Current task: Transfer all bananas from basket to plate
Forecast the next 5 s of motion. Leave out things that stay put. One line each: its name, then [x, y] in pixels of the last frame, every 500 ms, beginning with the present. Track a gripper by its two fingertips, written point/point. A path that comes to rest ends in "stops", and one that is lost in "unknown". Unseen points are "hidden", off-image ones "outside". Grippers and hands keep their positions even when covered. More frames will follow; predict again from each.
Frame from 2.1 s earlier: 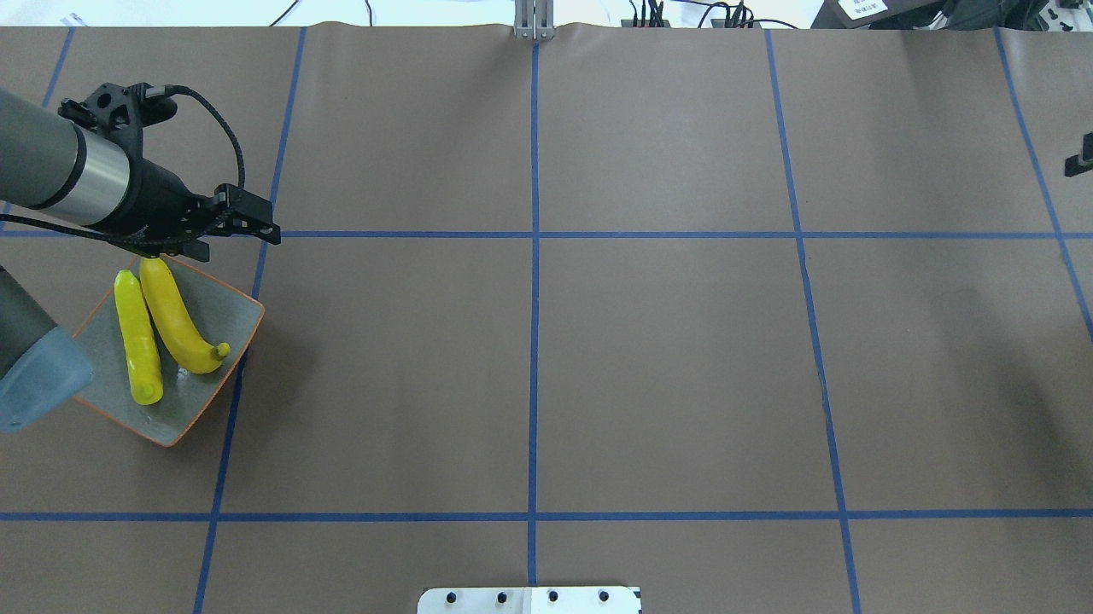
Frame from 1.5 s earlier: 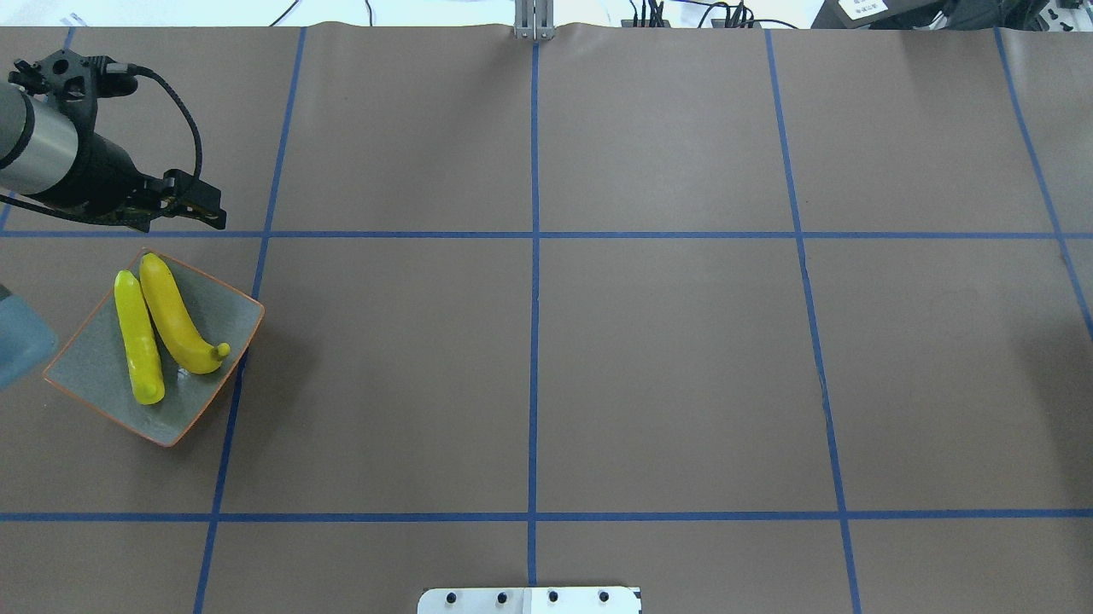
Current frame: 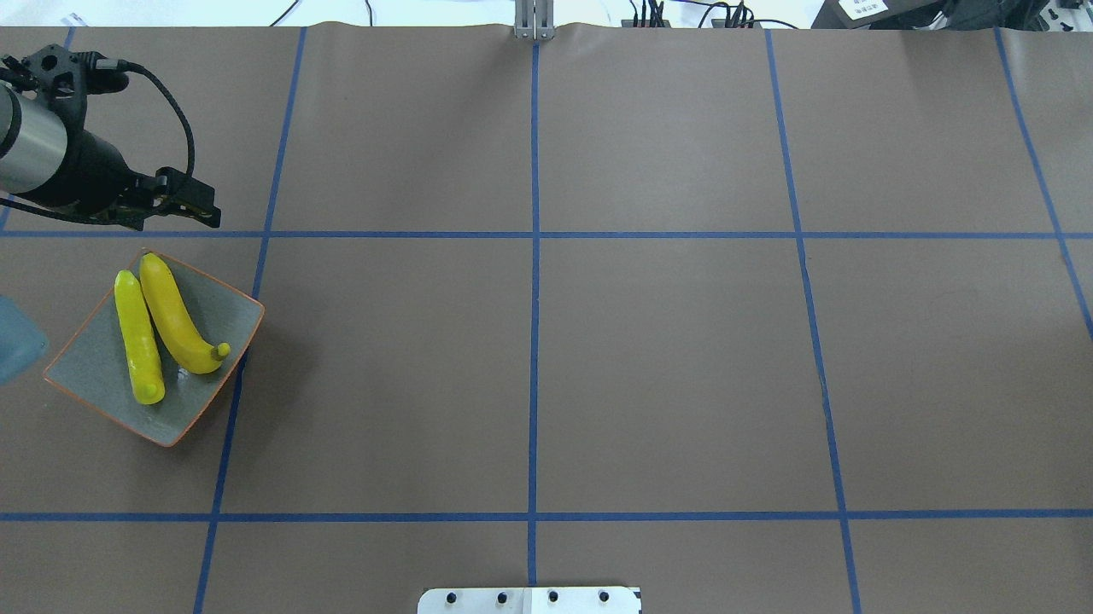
short yellow banana: hidden hidden hidden hidden hidden hidden [1008, 160] [897, 164] [751, 182] [657, 208] [615, 221]
robot's left gripper: [144, 223]/[215, 220] [144, 222]/[215, 219] [144, 222]/[215, 219] [144, 221]/[215, 218] [146, 220]/[218, 216] [158, 221]/[228, 217] [201, 194]/[270, 190] [251, 167]/[310, 160] [316, 161]/[367, 153] [420, 188]/[473, 174] [488, 225]/[540, 217]
robot's right gripper: outside outside outside outside outside outside [1085, 146]/outside [866, 124]/[894, 137] [718, 156]/[747, 167] [628, 183]/[659, 195] [591, 193]/[623, 207]

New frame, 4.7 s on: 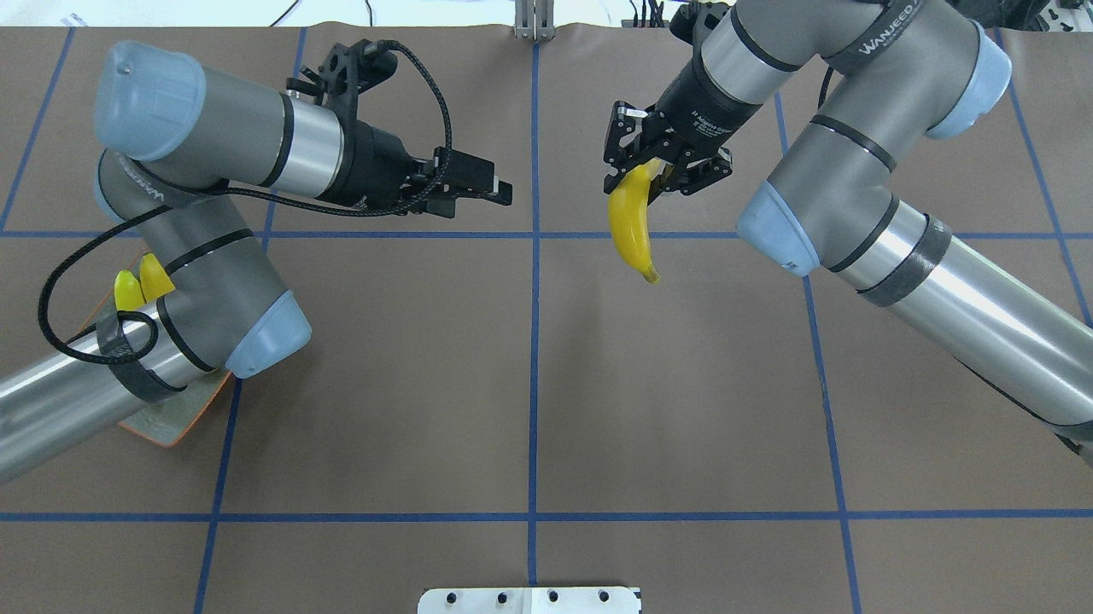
short yellow banana: [632, 218] [603, 223] [588, 223] [576, 223] [573, 226] [571, 228] [564, 230] [446, 241] [299, 259] [232, 273] [164, 286]
robot's left gripper: [455, 207]/[508, 195] [504, 237]/[555, 231] [539, 250]/[593, 246] [546, 250]/[598, 245] [551, 245]/[600, 241] [565, 246]/[592, 244] [563, 245]/[586, 243] [455, 260]/[476, 257] [282, 294]/[300, 288] [178, 302]/[196, 286] [126, 305]/[143, 285]
robot's right gripper: [609, 189]/[640, 202] [582, 194]/[614, 208] [563, 192]/[596, 207] [553, 193]/[586, 208] [549, 200]/[582, 215] [547, 201]/[581, 216] [548, 193]/[610, 221] [606, 176]/[672, 208] [633, 168]/[697, 201] [641, 161]/[705, 194] [643, 159]/[706, 191]

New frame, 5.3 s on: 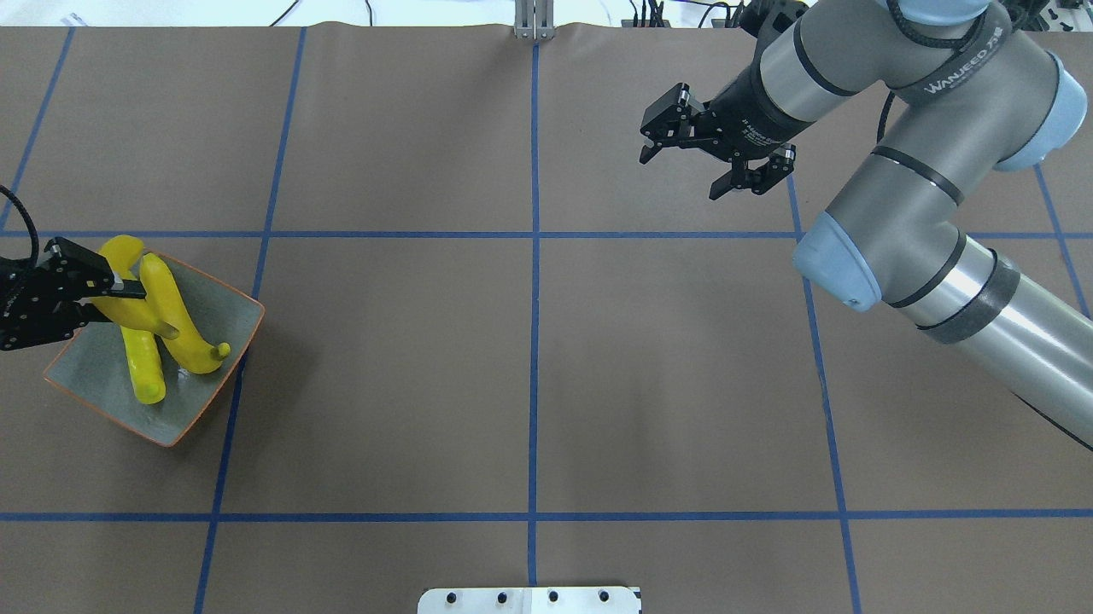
straight greenish-yellow banana: [137, 338] [138, 338] [138, 340] [125, 346] [119, 346] stops
short yellow banana: [128, 293] [141, 307] [146, 315] [152, 335] stops
robot's left gripper: [126, 312]/[142, 291] [138, 329]/[155, 308] [142, 332]/[159, 312] [130, 340]/[162, 304] [125, 342]/[166, 294] [120, 313]/[164, 276] [44, 261]/[103, 249] [33, 231]/[97, 227] [39, 224]/[103, 217] [42, 221]/[105, 214] [49, 218]/[112, 208]
robot's right gripper: [645, 160]/[709, 193] [649, 168]/[712, 200] [648, 168]/[711, 200] [648, 167]/[712, 199] [651, 167]/[715, 200] [732, 137]/[794, 171] [894, 134]/[958, 156] [1081, 180]/outside outside outside outside

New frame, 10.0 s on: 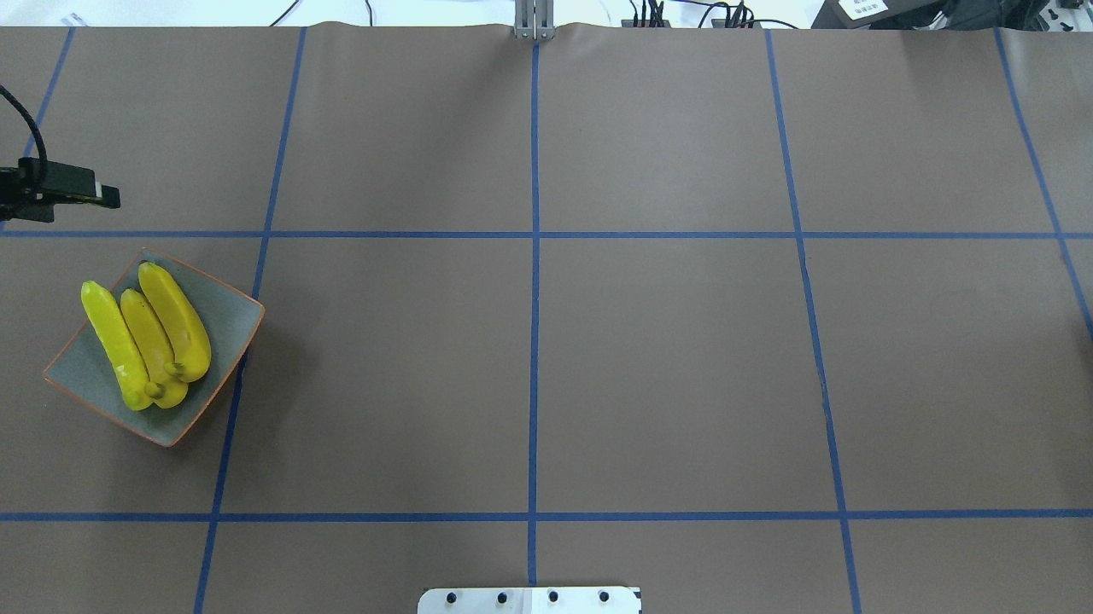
long curved yellow banana: hidden hidden hidden hidden hidden [963, 147] [838, 161] [750, 182] [679, 199] [612, 211] [574, 218]
robot's left gripper: [53, 213]/[115, 200] [54, 212]/[116, 200] [56, 213]/[117, 199] [67, 206]/[128, 192] [135, 159]/[193, 141] [267, 148]/[323, 124] [346, 159]/[398, 135] [399, 171]/[451, 149] [431, 172]/[486, 150] [461, 174]/[520, 153] [471, 183]/[530, 162]
robot's right gripper: outside outside outside outside outside [937, 113]/[961, 120] [816, 127]/[838, 137] [729, 149]/[752, 160] [662, 168]/[685, 178] [596, 178]/[619, 190] [568, 184]/[589, 197]

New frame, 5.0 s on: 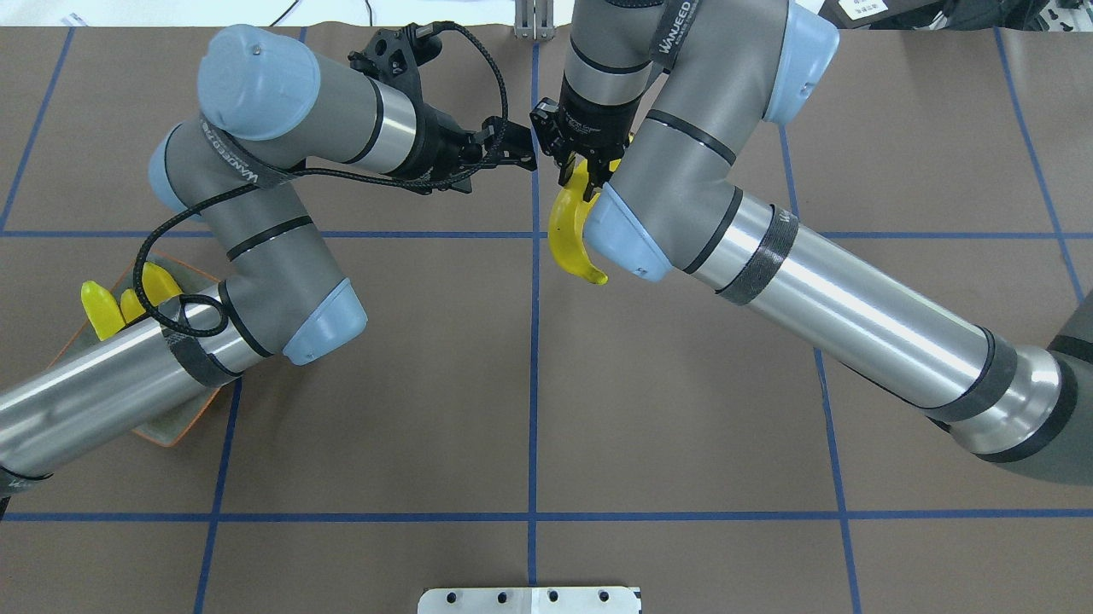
long curved yellow banana: [574, 218] [574, 217] [568, 213] [562, 210] [560, 210] [560, 210] [558, 210] [557, 209] [555, 209] [505, 216] [389, 235]
robot's left gripper: [471, 183]/[530, 162] [478, 192]/[538, 173] [502, 238]/[565, 223] [512, 254]/[575, 240] [517, 256]/[575, 243] [524, 254]/[573, 244] [529, 253]/[572, 244] [539, 252]/[568, 246] [536, 253]/[565, 246] [501, 257]/[529, 250] [360, 290]/[387, 281]
robot's right gripper: [568, 184]/[589, 197] [569, 182]/[590, 196] [564, 179]/[585, 192] [557, 177]/[578, 190] [553, 178]/[574, 191] [552, 178]/[574, 192] [554, 179]/[576, 193] [552, 178]/[574, 193] [553, 169]/[614, 207] [628, 149]/[695, 191] [695, 144]/[762, 181]

